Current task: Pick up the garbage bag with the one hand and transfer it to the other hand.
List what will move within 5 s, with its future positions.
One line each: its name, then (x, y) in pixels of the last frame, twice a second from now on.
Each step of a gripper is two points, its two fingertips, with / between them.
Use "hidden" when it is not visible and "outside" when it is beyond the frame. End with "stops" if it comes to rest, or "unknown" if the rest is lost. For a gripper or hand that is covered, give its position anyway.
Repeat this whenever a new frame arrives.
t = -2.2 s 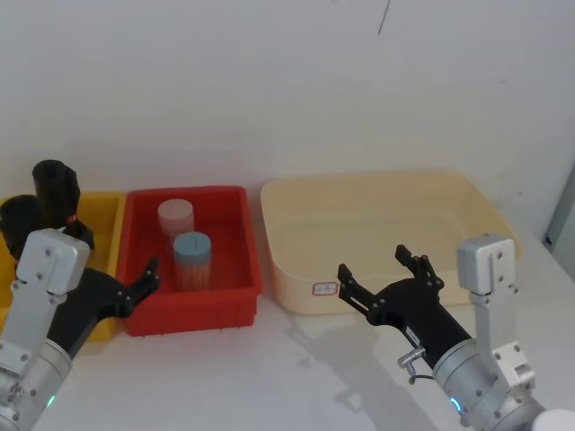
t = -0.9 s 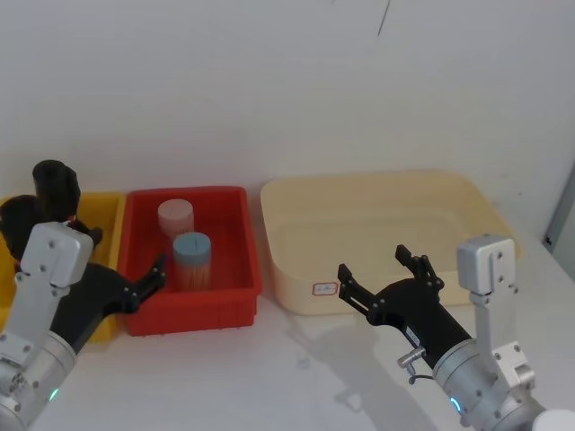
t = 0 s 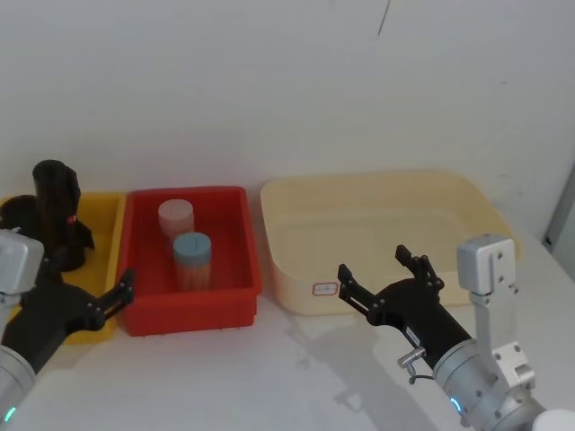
black garbage bag roll: (34, 251) (34, 251) (34, 251) (34, 251) (34, 251) (34, 251) (34, 251) (34, 251) (46, 251) (69, 252) (78, 252)
left gripper: (63, 251)/(130, 271) (49, 243)/(114, 262) (35, 247)/(103, 264) (20, 249)/(89, 266) (4, 251)/(64, 269) (0, 250)/(50, 271) (4, 239)/(54, 264) (14, 231)/(64, 256) (41, 229)/(83, 251) (68, 234)/(98, 249) (75, 232)/(105, 248)

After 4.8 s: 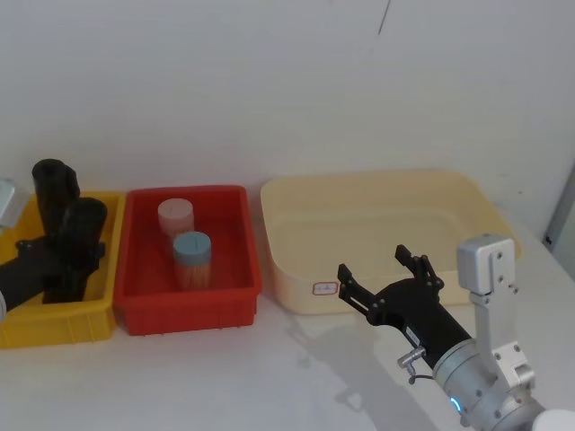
black garbage bag roll: (75, 252) (84, 251) (90, 220) (114, 175) (171, 131) (202, 117) (212, 113) stops
left gripper: (72, 233)/(102, 249) (80, 230)/(110, 246) (88, 199)/(119, 215) (112, 152)/(143, 168) (166, 105)/(196, 122) (198, 92)/(226, 108) (207, 88)/(235, 105) stops
right gripper: (342, 268)/(400, 249) (342, 268)/(400, 249) (342, 268)/(400, 249) (342, 268)/(400, 249) (344, 268)/(401, 249) (345, 268)/(402, 249) (345, 268)/(402, 249) (338, 265)/(396, 245) (301, 242)/(356, 219) (266, 222)/(321, 198) (234, 204)/(289, 179)

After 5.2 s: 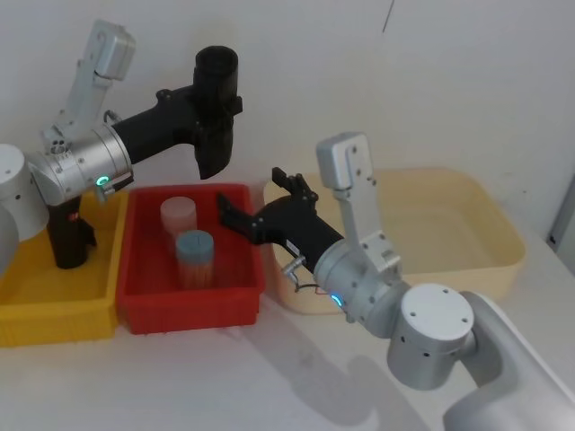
black garbage bag roll: (215, 112) (215, 112) (215, 112) (215, 112) (215, 112) (215, 112) (215, 112) (214, 111) (214, 111) (219, 115) (227, 120)
left gripper: (209, 87)/(239, 104) (209, 87)/(239, 104) (209, 87)/(239, 104) (209, 87)/(239, 104) (209, 87)/(239, 104) (209, 87)/(239, 104) (209, 87)/(239, 104) (209, 85)/(240, 106) (209, 82)/(242, 108) (207, 78)/(244, 112) (205, 79)/(241, 116)
right gripper: (221, 197)/(276, 171) (209, 183)/(263, 160) (196, 170)/(251, 149) (189, 159)/(243, 140) (184, 150)/(239, 133) (178, 146)/(232, 131) (186, 141)/(222, 131) (189, 140)/(220, 131) (190, 140)/(220, 131) (196, 143)/(226, 135) (204, 145)/(234, 137)

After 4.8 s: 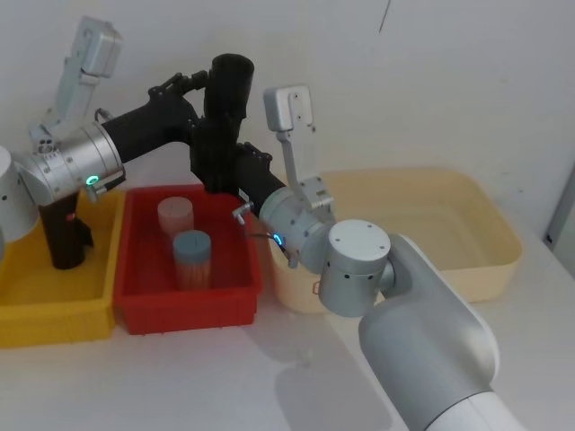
black garbage bag roll: (224, 120) (231, 119) (242, 103) (284, 96) (333, 123) (338, 236) stops
left gripper: (205, 78)/(242, 113) (206, 80)/(240, 120) (183, 81)/(223, 110) (127, 82)/(172, 110) (67, 87)/(122, 113) (12, 94)/(76, 118) (6, 99)/(53, 119) (1, 103)/(31, 121) (0, 104)/(24, 121) stops
right gripper: (201, 146)/(231, 138) (208, 143)/(238, 135) (220, 129)/(250, 121) (261, 124)/(293, 116) (307, 152)/(341, 142) (317, 191)/(359, 176) (320, 199)/(365, 181) (323, 207)/(371, 186) (322, 230)/(367, 199) (293, 251)/(333, 207) (246, 255)/(286, 208)

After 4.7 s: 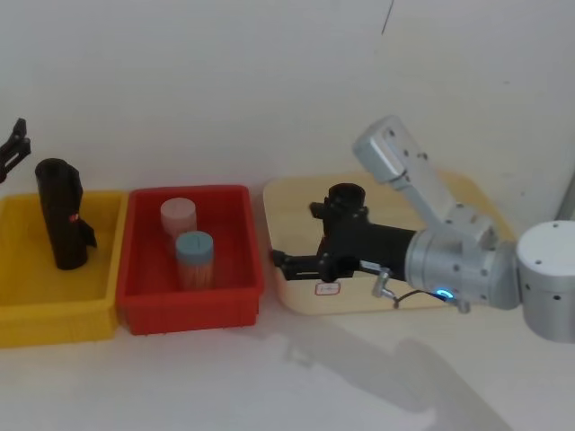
toothpick jar with blue lid: (193, 262) (193, 262) (193, 262) (193, 262) (193, 262) (193, 262) (193, 262) (191, 254) (188, 241) (222, 178) (266, 102)
right gripper: (274, 257)/(313, 208) (227, 253)/(268, 208) (180, 249)/(223, 207) (164, 251)/(206, 211) (156, 253)/(197, 214) (161, 253)/(201, 215) (167, 261)/(204, 226) (168, 254)/(200, 224) (167, 232)/(194, 211) (204, 165)/(231, 149) (250, 87)/(279, 75)

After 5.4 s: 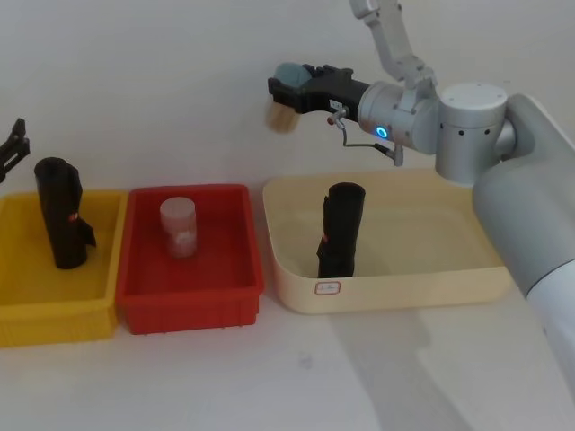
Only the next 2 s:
toothpick jar with blue lid: (287, 98) (298, 122) (305, 207) (319, 222) (314, 223)
right gripper: (270, 84)/(300, 69) (281, 110)/(311, 92) (293, 118)/(336, 98) (300, 124)/(344, 108) (302, 168)/(341, 144)

